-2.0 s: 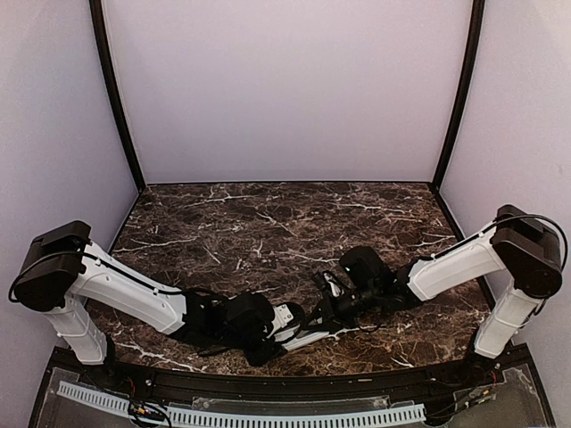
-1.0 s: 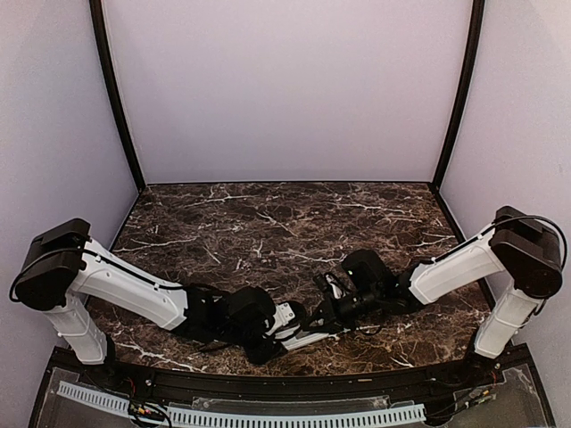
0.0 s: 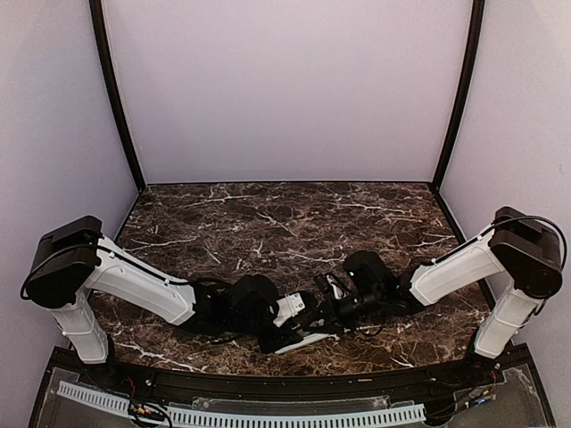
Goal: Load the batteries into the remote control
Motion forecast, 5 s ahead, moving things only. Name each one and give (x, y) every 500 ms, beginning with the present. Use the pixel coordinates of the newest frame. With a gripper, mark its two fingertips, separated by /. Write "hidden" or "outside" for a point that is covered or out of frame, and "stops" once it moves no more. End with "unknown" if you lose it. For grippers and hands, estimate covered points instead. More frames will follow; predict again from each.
robot's right gripper: (305, 330)/(305, 330) (305, 329)/(305, 329) (305, 329)/(305, 329) (308, 329)/(313, 331) (315, 321)/(323, 322) (317, 318)/(320, 319) (316, 321)/(318, 321) (317, 321)/(317, 321) (314, 319)/(314, 319) (315, 321)/(320, 321) (316, 327)/(322, 328)

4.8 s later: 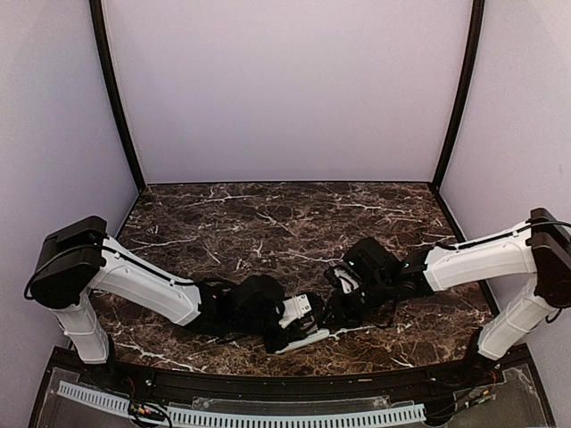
robot's left gripper: (301, 329)/(304, 337) (301, 329)/(304, 337) (299, 327)/(304, 339) (297, 326)/(303, 341) (292, 329)/(298, 347) (291, 328)/(298, 346) (291, 328)/(298, 346) (289, 329)/(296, 347) (271, 330)/(280, 352) stops

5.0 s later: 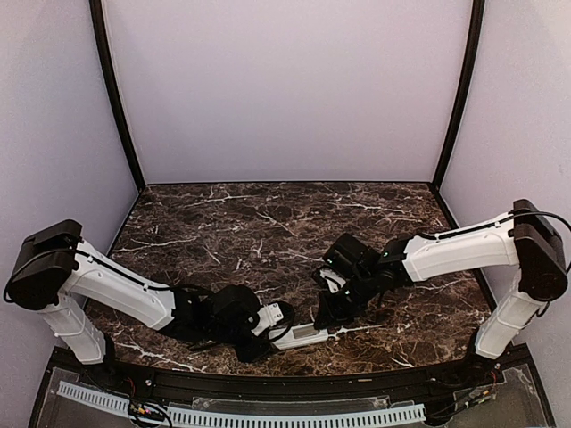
robot's left gripper: (270, 334)/(277, 351) (270, 334)/(277, 349) (266, 323)/(276, 348) (274, 320)/(281, 345) (281, 326)/(285, 348) (285, 336)/(288, 355) stops
robot's right gripper: (316, 327)/(319, 327) (315, 327)/(320, 327) (327, 320)/(333, 319) (335, 317)/(341, 317) (336, 320)/(341, 320) (327, 329)/(333, 329) (328, 331)/(332, 331) (326, 331)/(328, 331) (325, 331)/(325, 331) stops

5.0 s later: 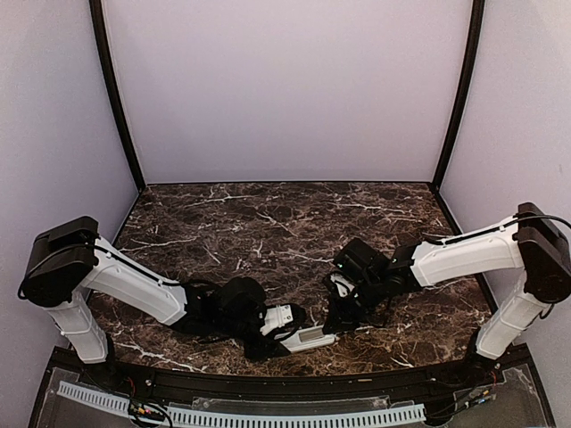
white remote control: (307, 339) (306, 339) (306, 339) (306, 339) (306, 340) (303, 341) (304, 342) (305, 342) (290, 264) (295, 262) (312, 318)
robot's left gripper: (284, 336)/(288, 354) (284, 337)/(287, 355) (284, 336)/(287, 354) (284, 336)/(287, 354) (283, 335)/(288, 356) (260, 290)/(276, 322) (206, 250)/(236, 268) (203, 249)/(233, 267) (224, 254)/(240, 283) (256, 257)/(267, 294) (215, 237)/(237, 266)
robot's right gripper: (323, 333)/(323, 333) (322, 334)/(323, 334) (323, 333)/(326, 332) (318, 320)/(318, 320) (315, 332)/(315, 332) (295, 316)/(310, 298) (290, 363)/(285, 334) (291, 355)/(289, 339) (275, 269)/(277, 252) (277, 258)/(283, 243) (298, 330)/(304, 315)

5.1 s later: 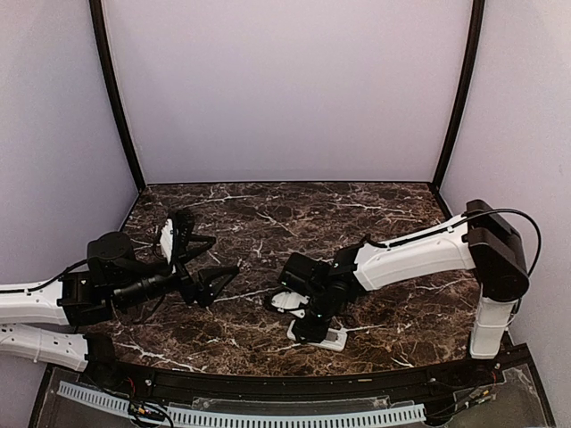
white remote control: (317, 335) (312, 336) (312, 336) (312, 336) (312, 336) (312, 336) (312, 336) (312, 336) (313, 337) (307, 307) (292, 273)
robot's left gripper: (216, 240)/(238, 268) (215, 242)/(238, 271) (216, 243)/(239, 272) (217, 244)/(240, 273) (216, 244)/(240, 273) (215, 242)/(239, 272) (213, 241)/(237, 270) (201, 230)/(226, 258) (205, 234)/(231, 262) (207, 235)/(232, 264) (244, 268)/(259, 303)
robot's right gripper: (300, 340)/(305, 325) (292, 345)/(301, 322) (297, 306)/(297, 306) (315, 326)/(315, 326) (313, 333)/(313, 333) (319, 329)/(319, 329) (310, 333)/(320, 322) (283, 346)/(299, 319) (288, 341)/(296, 327) (281, 304)/(291, 290) (280, 268)/(290, 255)

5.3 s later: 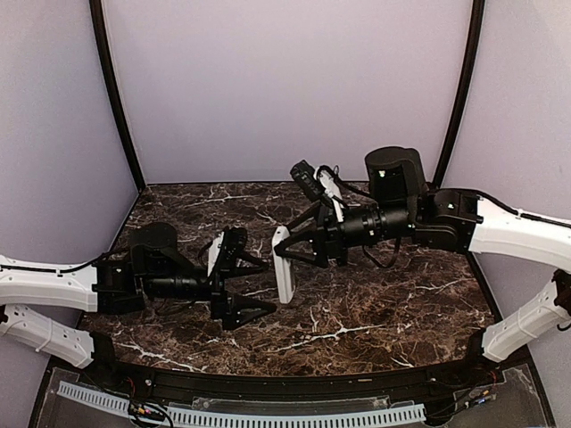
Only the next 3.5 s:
white remote control: (284, 265) (279, 268) (278, 271) (265, 296) (268, 308) (272, 309) stops
robot's left gripper: (268, 267)/(275, 308) (288, 265)/(290, 293) (287, 269)/(289, 290) (257, 289)/(274, 297) (260, 309)/(277, 317) (262, 307)/(289, 323) (225, 245)/(259, 253) (130, 233)/(163, 222)
robot's right gripper: (276, 250)/(282, 236) (273, 253)/(275, 238) (273, 259)/(276, 236) (295, 242)/(327, 224) (302, 256)/(335, 239) (308, 254)/(343, 239) (383, 229)/(415, 231) (416, 234)/(445, 244)

